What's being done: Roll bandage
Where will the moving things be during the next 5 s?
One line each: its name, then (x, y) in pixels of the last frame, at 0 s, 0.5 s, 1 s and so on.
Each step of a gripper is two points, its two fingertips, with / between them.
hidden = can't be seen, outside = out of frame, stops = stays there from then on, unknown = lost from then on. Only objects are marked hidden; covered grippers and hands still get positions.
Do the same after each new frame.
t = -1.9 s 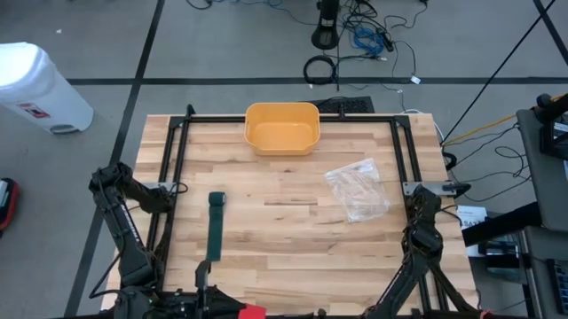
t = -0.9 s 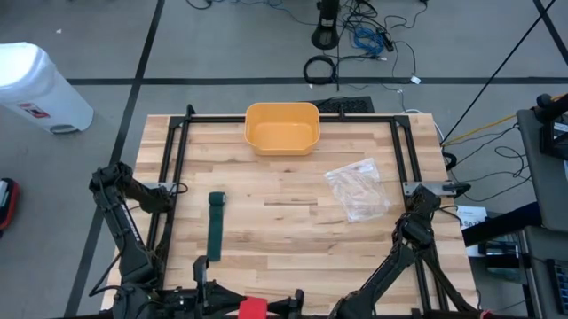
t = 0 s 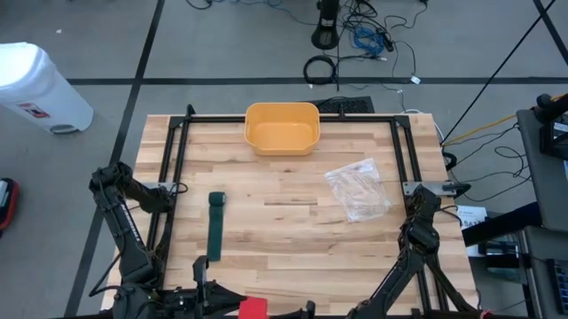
red bandage: (253, 309) (253, 309) (254, 309) (255, 309) (256, 308) (261, 304) (271, 299) (271, 300) (268, 289) (261, 287) (256, 284)
robot's left gripper: (246, 301)/(246, 304) (246, 301)/(247, 303) (246, 301)/(247, 303) (246, 301)/(247, 303) (250, 296)/(251, 298) (255, 290)/(255, 293) (265, 280)/(265, 283) (265, 284)/(265, 287) (264, 286)/(264, 288) (259, 294)/(259, 296) (248, 308)/(248, 310)
robot's right gripper: outside (269, 307)/outside (260, 311)/outside (258, 316)/(258, 316) outside outside outside (269, 316)/(269, 316) (260, 273)/(260, 273) (259, 251)/(259, 251) (255, 238)/(255, 238)

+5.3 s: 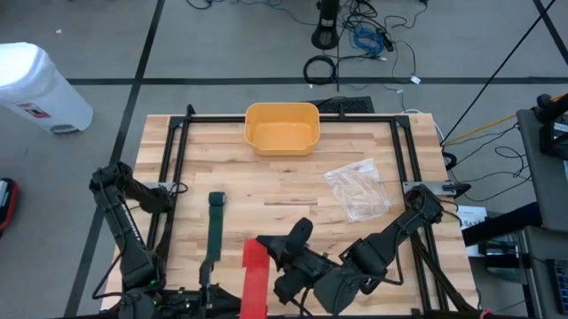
red bandage: (255, 282) (257, 283) (256, 291) (254, 297) (253, 302) (252, 305) (251, 308) (261, 307) (266, 306) (268, 306) (272, 307)
robot's left gripper: (248, 307)/(248, 310) (247, 308)/(247, 311) (244, 313)/(244, 316) (244, 312)/(244, 315) (244, 312)/(244, 315) (244, 312)/(244, 315) (246, 307)/(246, 310) (258, 296)/(258, 299) (262, 300)/(261, 303) (263, 298)/(263, 301) (267, 298)/(267, 301)
robot's right gripper: (258, 235)/(258, 235) (265, 240)/(265, 240) (263, 256)/(263, 256) (259, 273)/(259, 273) (258, 280)/(257, 275) (261, 281)/(259, 270) (285, 300)/(283, 290) (308, 309)/(310, 300) (293, 305)/(294, 294) (285, 311)/(286, 300) (283, 307)/(284, 296)

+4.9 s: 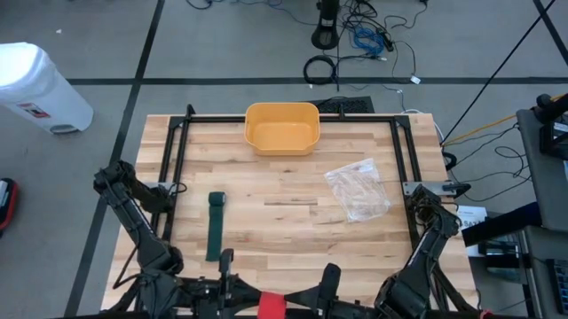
robot's left gripper: (267, 298)/(267, 301) (267, 298)/(267, 301) (267, 299)/(267, 302) (259, 302)/outside (251, 302)/outside (260, 297)/(259, 317) (267, 290)/(266, 310) (271, 291)/(270, 311) (272, 293)/(272, 305) stops
robot's right gripper: (284, 309)/(285, 297) (281, 302)/(282, 290) (281, 302)/(281, 298) (281, 301)/(281, 300) (283, 303)/(283, 302) (283, 303)/(283, 302) (283, 303)/(283, 301) (284, 298)/(284, 296) stops

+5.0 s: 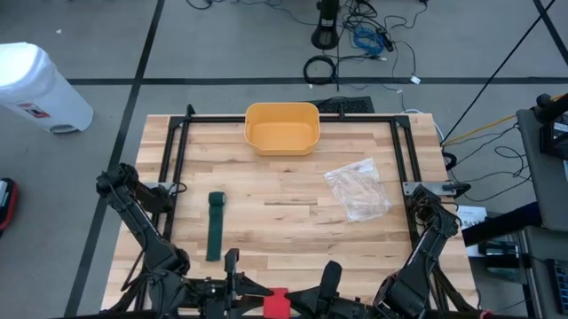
red bandage: (277, 304) (276, 305) (275, 306) (271, 308) (267, 310) (264, 311) (260, 312) stops
robot's left gripper: (273, 295)/(273, 301) (273, 295)/(273, 301) (271, 298)/(271, 304) (269, 300)/(269, 306) (265, 303)/(265, 310) (265, 299)/(265, 305) (259, 307)/(258, 313) stops
robot's right gripper: (285, 297)/(285, 295) (295, 303)/(296, 296) (319, 313)/(318, 309) (296, 309)/(292, 314) (293, 298)/(284, 311) (285, 302)/(277, 315) (279, 296)/(271, 309) (274, 305)/outside (274, 301)/(266, 315) (282, 312)/outside (277, 300)/(269, 314)

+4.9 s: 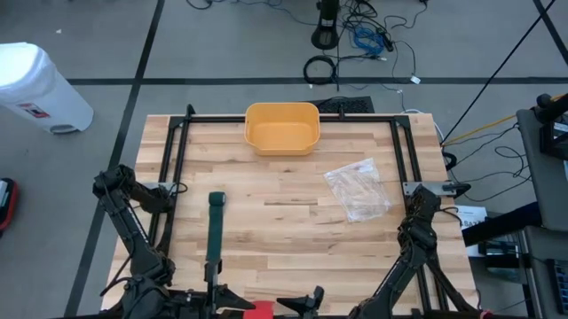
red bandage: (258, 312) (259, 312) (260, 309) (259, 311) (259, 313) (262, 311) (264, 308) (266, 303) (268, 300) (266, 302) (264, 304)
robot's left gripper: (255, 309)/(255, 315) (255, 309)/(255, 315) (255, 309)/(255, 315) (255, 309)/(255, 315) (255, 309)/(255, 315) (256, 307)/(256, 313) (264, 294)/(265, 300) (264, 283)/(265, 289) (264, 284)/(264, 290) (259, 292)/(260, 298) (259, 292)/(260, 298)
robot's right gripper: (277, 301)/(269, 315) (275, 293)/(267, 307) (269, 286)/(261, 299) (268, 299)/(264, 306) (267, 308)/(266, 309) outside outside outside outside outside outside

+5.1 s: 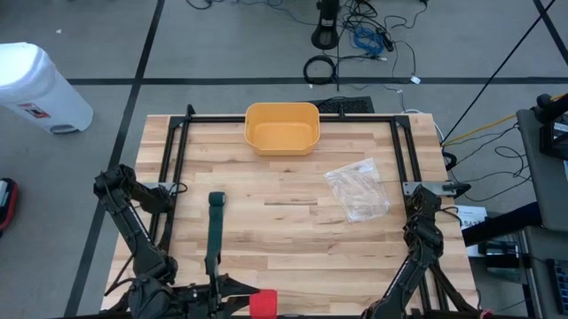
red bandage: (264, 305) (264, 302) (261, 304) (264, 300) (263, 298) (264, 293) (264, 293) (264, 296) (265, 307) (263, 309) (263, 313)
robot's left gripper: (259, 292)/(260, 298) (259, 289)/(260, 295) (258, 292)/(258, 297) (261, 289)/(261, 294) (260, 289)/(261, 294) (260, 289)/(260, 295) (260, 290)/(260, 296) (260, 291)/(260, 296) (259, 298)/(259, 304) (259, 299)/(259, 304) (259, 306)/(259, 312)
robot's right gripper: outside outside outside (260, 306)/(260, 306) (257, 280)/(257, 280) (263, 266)/(263, 266) (264, 266)/(264, 266) (267, 272)/(267, 269) (273, 265)/(274, 260) (294, 304)/(294, 300) (298, 301)/(298, 296)

